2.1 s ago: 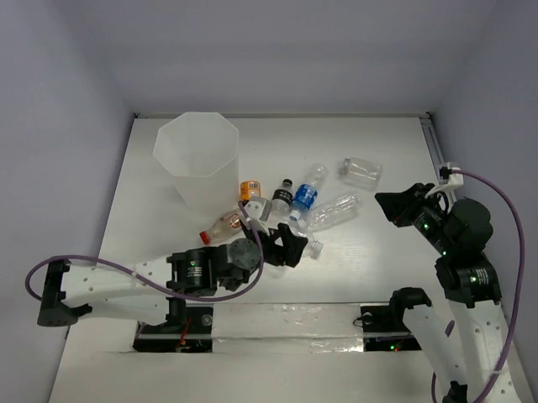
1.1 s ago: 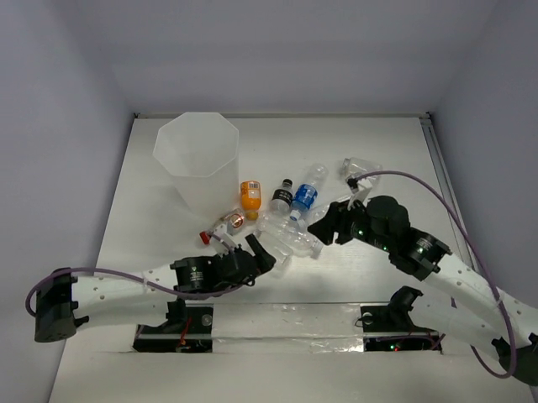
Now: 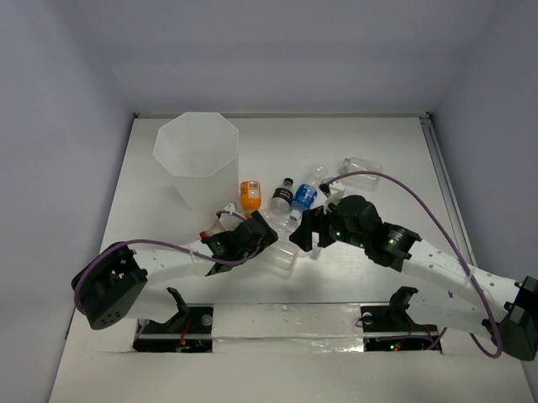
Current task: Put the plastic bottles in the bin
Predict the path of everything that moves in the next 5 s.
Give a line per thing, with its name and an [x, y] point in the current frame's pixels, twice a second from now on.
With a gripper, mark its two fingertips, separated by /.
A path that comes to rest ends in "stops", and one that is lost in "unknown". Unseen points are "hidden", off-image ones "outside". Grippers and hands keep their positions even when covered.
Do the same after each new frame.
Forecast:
clear plastic jar: [276, 254] [276, 253] [277, 256] [275, 259] [256, 266] [239, 224] [215, 169] hidden hidden hidden hidden
clear bottle with white cap: [288, 234] [289, 233] [289, 233] [290, 233] [292, 233] [295, 238] [293, 236] [290, 208] [277, 148] [222, 99] [206, 99]
robot's left gripper: [254, 248]/[275, 233] [249, 253]/[270, 236] [257, 257]/[277, 239] [260, 254]/[271, 241] [240, 258]/[253, 247] [215, 213]/[231, 204] [182, 142]/[207, 132] [166, 119]/[191, 111] [161, 121]/[199, 109] [174, 178]/[193, 174] [200, 221]/[225, 216]
robot's right gripper: [289, 236]/[309, 228] [287, 239]/[307, 230] [283, 235]/[304, 226] [280, 234]/[300, 226] [267, 225]/[289, 215] [272, 236]/[291, 227] [276, 246]/[290, 239] [279, 220]/[290, 211] [263, 147]/[276, 138] [205, 97]/[221, 92] [186, 110]/[210, 104]

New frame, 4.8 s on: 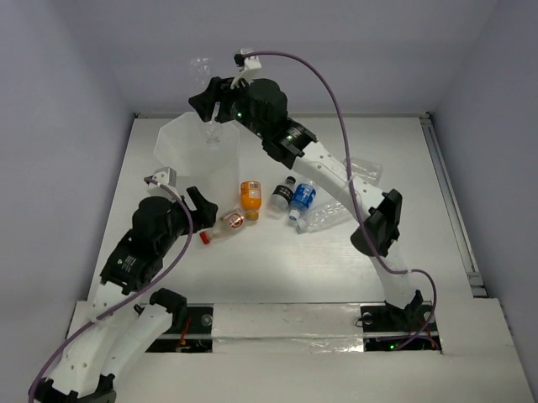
red-capped bottle: [224, 226] [224, 226] [225, 226] hidden hidden hidden hidden [227, 230] [240, 242] [247, 162] [203, 98]
robot's left gripper: [192, 210]/[216, 206] [208, 221]/[232, 216] [218, 228]/[245, 227] [222, 238]/[250, 237] [227, 230]/[255, 231] [225, 227]/[251, 230] [221, 224]/[245, 227] [229, 222]/[245, 226] [243, 233]/[261, 237] [251, 169]/[273, 169] [179, 78]/[201, 70]
robot's right gripper: [189, 100]/[208, 96] [194, 105]/[217, 98] [284, 143]/[290, 139] [321, 171]/[330, 163] [344, 185]/[350, 177] [360, 194]/[367, 186] [358, 196]/[366, 188] [355, 196]/[364, 188] [350, 199]/[360, 193] [324, 201]/[328, 201] [342, 167]/[350, 168]

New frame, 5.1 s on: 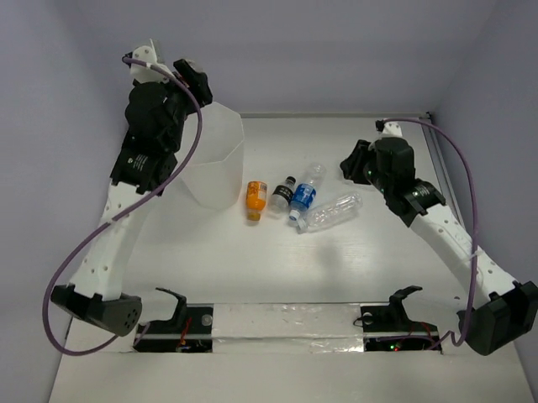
red-capped bottle: [192, 86] [197, 126] [194, 157] stops
clear jar with silver lid: [361, 171] [360, 174] [361, 175] [363, 170] [367, 172] [373, 173] [389, 147] [398, 137] [396, 129] [360, 102] [256, 77]
clear bottle with white cap: [330, 212] [330, 212] [330, 212] [330, 212] [330, 212] [330, 212] [330, 212] [330, 213] [329, 212] [315, 204] [240, 212]
robot's left gripper: [181, 82]/[202, 75] [190, 115]/[213, 106] [184, 112]/[215, 106] [235, 183]/[261, 187] [268, 200]/[293, 209] [304, 197]/[331, 214] [323, 193]/[346, 214] [342, 190]/[362, 212] [344, 204]/[354, 214] [327, 181]/[340, 192] [246, 193]/[261, 200]
robot's right gripper: [343, 163]/[351, 164] [350, 169]/[373, 169] [353, 170]/[379, 165] [350, 163]/[375, 154] [349, 172]/[371, 165] [358, 165]/[382, 161] [373, 133]/[400, 137] [386, 121]/[414, 126] [383, 125]/[410, 126] [346, 96]/[368, 93] [241, 69]/[259, 66]

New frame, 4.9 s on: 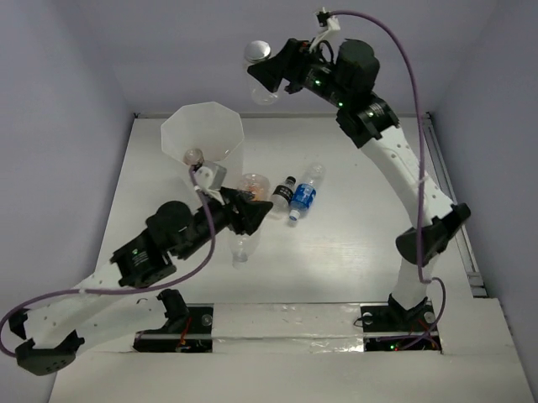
clear jar with silver lid: [261, 73] [219, 101] [225, 93] hidden hidden hidden hidden [192, 150] stops
clear bottle with white cap: [248, 217] [193, 175] [203, 144] [196, 127] [191, 118] [200, 118] hidden hidden hidden hidden hidden
blue-label bottle: [307, 191] [307, 191] [307, 191] [307, 191] [307, 191] [307, 191] [307, 191] [305, 191] [320, 185] [346, 168] [364, 151]
robot's left gripper: [256, 193]/[270, 201] [192, 146]/[211, 148] [203, 110]/[226, 110] [187, 101]/[209, 99] [178, 86]/[200, 83] [182, 91]/[202, 87] [181, 103]/[216, 95] [257, 141]/[274, 142] [268, 178]/[293, 181] [272, 184]/[297, 189] [284, 191]/[297, 195]
robot's right gripper: [249, 68]/[268, 65] [206, 97]/[223, 95] [218, 96]/[238, 93] [205, 104]/[224, 101] [253, 120]/[254, 120] [295, 159]/[319, 163] [306, 178]/[330, 185] [302, 180]/[323, 187] [309, 183]/[322, 187] [344, 154]/[360, 158] [368, 145]/[385, 149]

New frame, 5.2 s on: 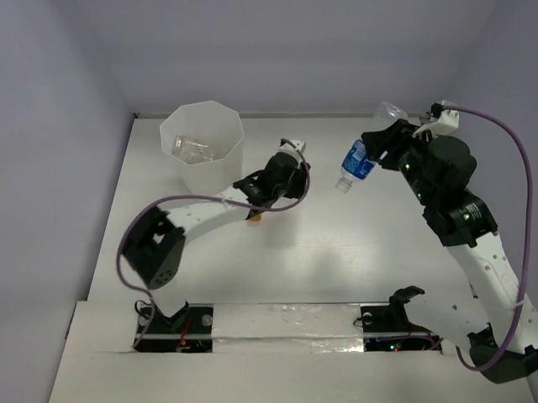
blue-label bottle: [370, 146] [306, 96] [236, 86] [212, 136] [210, 149] stops
black-capped bottle: hidden [231, 169] [154, 174] [169, 151] [181, 118] hidden [202, 127] stops
orange bottle: [256, 201] [256, 200] [252, 200] [250, 200] [251, 200] [251, 200] [250, 200] [253, 200] [257, 201] [266, 112] [221, 111]
robot's left gripper: [289, 181]/[303, 184] [225, 168]/[240, 168] [148, 176]/[160, 170] [166, 152]/[183, 147] [172, 115]/[190, 107] [153, 104]/[169, 95] [163, 125]/[194, 109] [148, 136]/[181, 124] [157, 176]/[189, 170] [161, 195]/[193, 190] [157, 198]/[189, 194]
robot's right gripper: [364, 133]/[380, 136] [291, 65]/[307, 66] [225, 72]/[241, 73] [202, 94]/[229, 90] [261, 105]/[262, 105] [274, 142]/[275, 142] [253, 165]/[277, 162] [243, 201]/[266, 199] [252, 202]/[266, 202] [258, 112]/[279, 112] [207, 101]/[231, 98]

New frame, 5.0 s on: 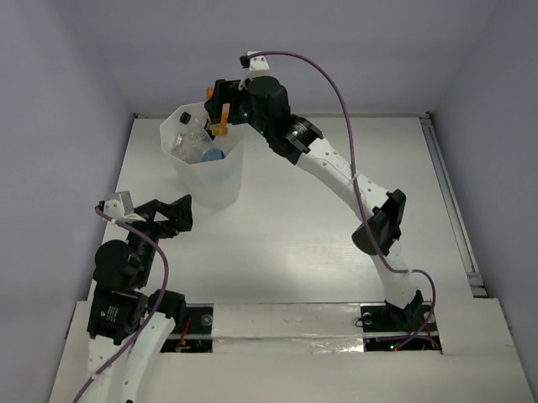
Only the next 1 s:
orange bottle: [218, 112] [222, 130] [224, 133]
robot's left gripper: [157, 198]/[189, 194] [157, 197]/[189, 192] [154, 186]/[186, 183]
robot's right gripper: [206, 102]/[232, 99] [242, 99]/[244, 99] [397, 159]/[413, 154]

